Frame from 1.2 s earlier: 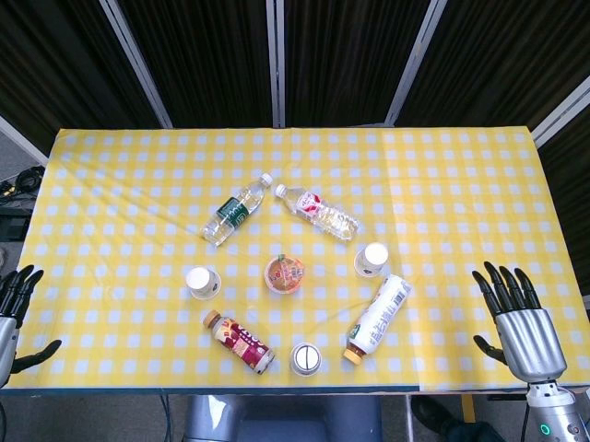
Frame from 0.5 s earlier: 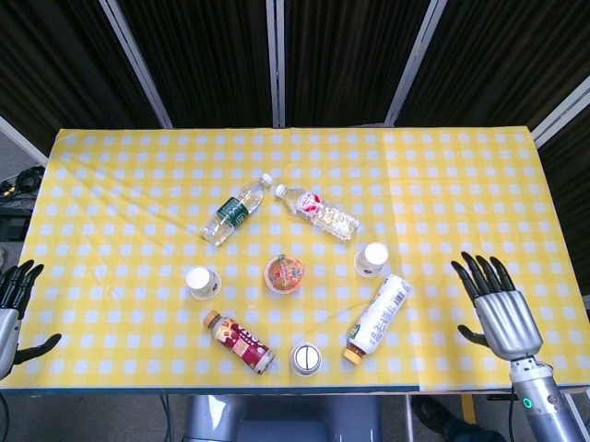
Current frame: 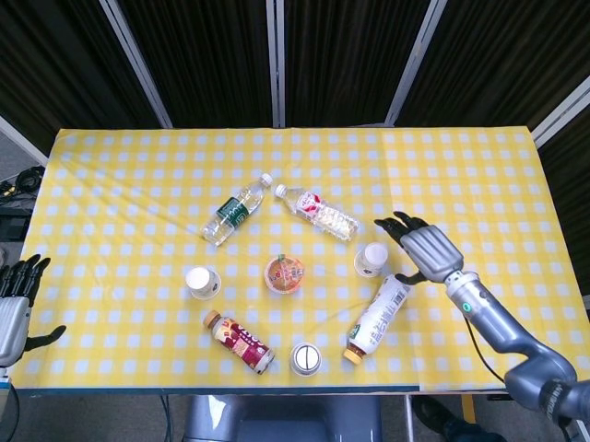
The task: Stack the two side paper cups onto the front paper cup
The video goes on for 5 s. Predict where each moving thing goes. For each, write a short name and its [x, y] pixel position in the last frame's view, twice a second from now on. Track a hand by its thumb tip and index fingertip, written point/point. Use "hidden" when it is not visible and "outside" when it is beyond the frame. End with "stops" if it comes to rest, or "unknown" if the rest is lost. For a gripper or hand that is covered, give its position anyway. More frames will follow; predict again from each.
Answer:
white paper cup: [372, 260] [372, 260] [371, 263] [360, 267] [330, 321] [314, 358] [309, 361] stops
left robot hand: [65, 327]/[50, 259] [68, 325]/[54, 257] [69, 325]/[55, 257] [68, 326]/[54, 258] [67, 327]/[53, 259] [66, 326]/[50, 257] [64, 326]/[48, 257] [63, 326]/[45, 257] [63, 327]/[46, 257] [76, 322]/[66, 253] [117, 309]/[124, 245]
right robot hand: [396, 276]/[375, 221] [379, 271]/[359, 224] [379, 272]/[362, 237] [370, 275]/[354, 247] [347, 329]/[315, 308] [334, 364]/[297, 348] [326, 367]/[288, 352] [328, 367]/[285, 351] [336, 359]/[283, 340] [382, 322]/[336, 286] [437, 302]/[413, 245]

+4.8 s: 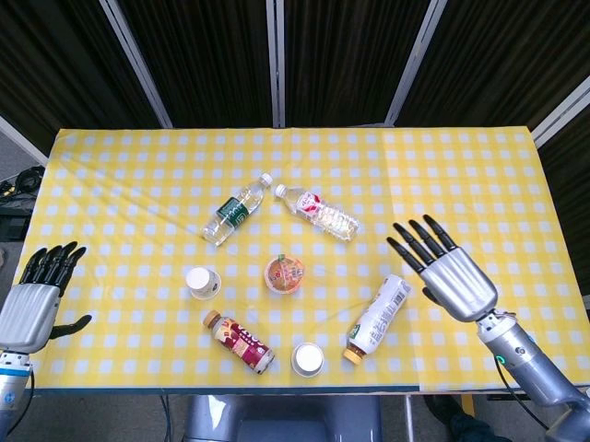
white paper cup: [203, 282] [203, 282] [203, 282] [202, 280] [223, 282] [273, 312] [300, 353] [306, 361] stops
left robot hand: [90, 317]/[86, 249] [157, 297]/[181, 239] [193, 300]/[224, 257] [195, 295]/[217, 264] [215, 295]/[234, 268] [262, 323]/[290, 300] [288, 361]/[326, 343] [290, 368]/[331, 352] [289, 365]/[338, 349] [282, 349]/[345, 323] [229, 290]/[266, 240]
right robot hand: [424, 290]/[387, 239] [456, 320]/[451, 255] [466, 323]/[461, 259] [466, 323]/[462, 258] [469, 322]/[466, 256] [477, 317]/[478, 251] [484, 313]/[488, 247] [486, 312]/[491, 246] [487, 311]/[492, 245] [486, 312]/[491, 246] [482, 315]/[486, 248]

